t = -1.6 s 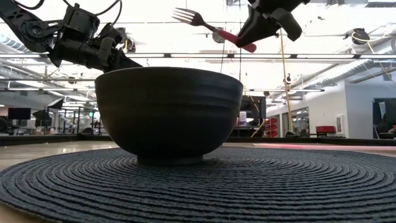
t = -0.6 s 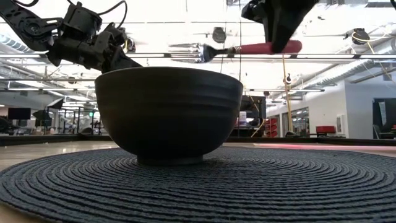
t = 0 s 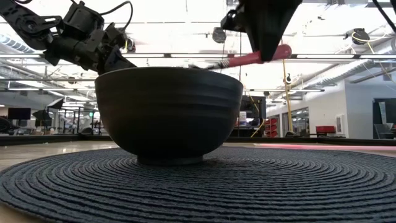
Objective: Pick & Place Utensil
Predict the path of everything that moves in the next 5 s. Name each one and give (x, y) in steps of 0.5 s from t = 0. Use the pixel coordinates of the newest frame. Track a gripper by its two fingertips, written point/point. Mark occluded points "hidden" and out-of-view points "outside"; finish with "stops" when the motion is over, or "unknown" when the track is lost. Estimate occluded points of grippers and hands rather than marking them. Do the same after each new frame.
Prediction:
red-handled fork: (228, 63) (224, 73) (221, 83) (216, 88) (212, 90) (209, 97) (207, 101) (205, 102) (209, 101) stops
robot's left gripper: (146, 78)/(144, 74) (146, 77)/(143, 72) (145, 76)/(142, 72) (145, 76)/(142, 72) (145, 77)/(142, 73) (145, 77)/(142, 73) (145, 78)/(142, 73) (145, 78)/(142, 73) (143, 82)/(140, 77) (148, 81)/(148, 79) (173, 91)/(173, 89)
robot's right gripper: (267, 68)/(265, 69) (254, 76)/(253, 77) (247, 76)/(245, 77) (252, 92)/(250, 92) (246, 91)/(243, 92) (242, 92)/(239, 93) (239, 91)/(232, 94) (232, 84)/(224, 86) (226, 27)/(221, 31) (258, 43)/(255, 44) (270, 78)/(270, 79)

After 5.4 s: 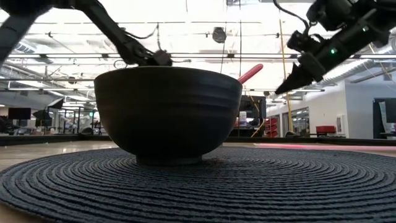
robot's left gripper: (189, 109)/(190, 106) (196, 121)/(200, 115) (199, 125)/(206, 120) (208, 111)/(216, 106) (203, 128)/(212, 125) (202, 130)/(210, 128) (202, 137)/(210, 134) (200, 138)/(207, 135) (192, 141)/(198, 139) (173, 144)/(177, 143) (154, 143)/(157, 144)
robot's right gripper: (275, 94)/(277, 94) (280, 96)/(282, 96) (287, 105)/(289, 106) (291, 107)/(293, 107) (293, 106)/(294, 106) (293, 106)/(294, 107) (293, 107)/(295, 107) (293, 107)/(295, 107) (296, 110)/(297, 110) (291, 102)/(293, 104) (291, 101)/(292, 103)

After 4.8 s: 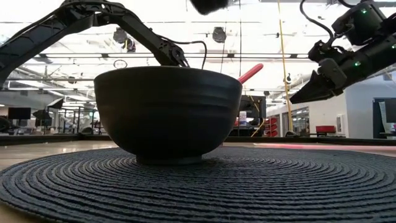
purple-handled utensil: hidden hidden hidden hidden hidden hidden hidden (145, 81) (151, 64) (160, 58) (168, 51)
robot's left gripper: (160, 144)/(164, 144) (155, 143)/(157, 144) (158, 144)/(158, 144) (162, 140)/(162, 140) (159, 141)/(159, 141) (157, 127)/(157, 127) (145, 98)/(145, 98) (149, 80)/(149, 80) (157, 56)/(157, 56) (151, 33)/(151, 33) (175, 51)/(175, 51)
robot's right gripper: (291, 102)/(292, 103) (291, 101)/(292, 103) (291, 101)/(292, 103) (293, 104)/(294, 105) (293, 104)/(294, 105) (293, 104)/(294, 105) (293, 104)/(294, 105) (290, 99)/(291, 100) (290, 99)/(291, 100) (285, 88)/(285, 90) (284, 86)/(285, 88)

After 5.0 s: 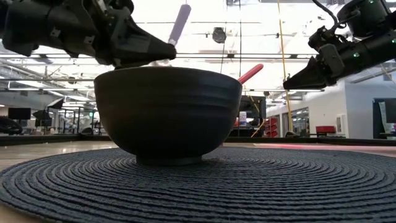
red-handled fork: (210, 100) (210, 100) (210, 100) (220, 96) stops
purple-handled utensil: (168, 51) (176, 75) (181, 82) hidden hidden hidden hidden hidden hidden hidden hidden
robot's left gripper: (175, 51)/(175, 51) (183, 77)/(183, 76) (182, 86)/(182, 84) (184, 90)/(183, 88) (186, 75)/(183, 68) (163, 67)/(163, 66) (143, 78)/(142, 78) (125, 77)/(123, 76) (127, 73)/(125, 73) (129, 77)/(127, 76) (130, 78)/(128, 77)
robot's right gripper: (284, 86)/(285, 88) (284, 87)/(285, 90) (284, 87)/(285, 90) (284, 87)/(285, 90) (284, 85)/(284, 88) (283, 61)/(278, 64) (252, 44)/(246, 46) (227, 50)/(223, 52) (222, 71)/(218, 73) (222, 82)/(218, 83) (220, 63)/(216, 66)

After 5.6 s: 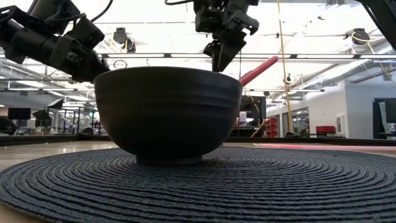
amber tumbler: hidden (212, 111) (214, 111) (216, 111) (225, 102) (234, 92) (251, 89) (270, 91) (274, 87) (278, 91) (279, 92)
robot's left gripper: (128, 83)/(126, 82) (128, 82)/(126, 81) (128, 82)/(126, 81) (128, 82)/(126, 81) (128, 82)/(126, 81) (128, 82)/(126, 81) (128, 80)/(126, 79) (128, 75)/(126, 74) (127, 72)/(124, 70) stops
robot's right gripper: (220, 74)/(216, 77) (226, 97)/(222, 99) (225, 93)/(221, 95) (224, 94)/(222, 95) (225, 90)/(225, 90) (234, 72)/(234, 73) (257, 63)/(257, 63) (278, 64)/(278, 64) (282, 49)/(282, 49) (291, 58)/(290, 58) (290, 57)/(290, 57)

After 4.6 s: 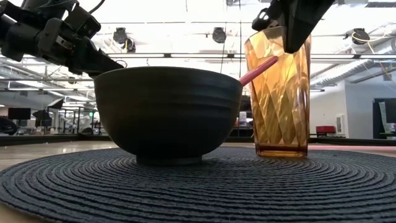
robot's left gripper: (127, 71)/(124, 69) (127, 71)/(124, 69) (127, 71)/(124, 69) (127, 71)/(124, 69) (127, 71)/(124, 69) (127, 71)/(124, 69) (127, 71)/(124, 69) (127, 71)/(124, 69) (129, 68)/(126, 66) (132, 70)/(132, 70) (133, 67)/(133, 66)
robot's right gripper: (289, 58)/(289, 58) (291, 57)/(290, 57) (296, 56)/(294, 58) (297, 52)/(288, 60) (296, 19)/(285, 32) outside/(288, 9) (309, 62)/(308, 64) (288, 95)/(289, 96) (278, 104)/(280, 106) (281, 114)/(283, 116) (281, 114)/(283, 116)

